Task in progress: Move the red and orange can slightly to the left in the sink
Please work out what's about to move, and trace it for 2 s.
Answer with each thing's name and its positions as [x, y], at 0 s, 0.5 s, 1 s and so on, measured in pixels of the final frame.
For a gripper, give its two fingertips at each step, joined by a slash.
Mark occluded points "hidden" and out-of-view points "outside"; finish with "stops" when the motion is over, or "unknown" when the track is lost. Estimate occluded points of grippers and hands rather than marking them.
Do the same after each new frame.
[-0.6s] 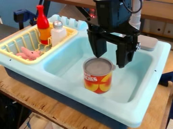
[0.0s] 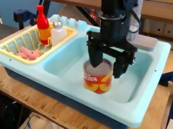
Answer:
red and orange can: [98, 75] [98, 75] [98, 75] [95, 74] [91, 72]
black robot gripper: [95, 67]/[116, 78] [98, 68]/[119, 81] [101, 69]/[122, 83] [94, 67]/[113, 82] [83, 66]/[101, 80]

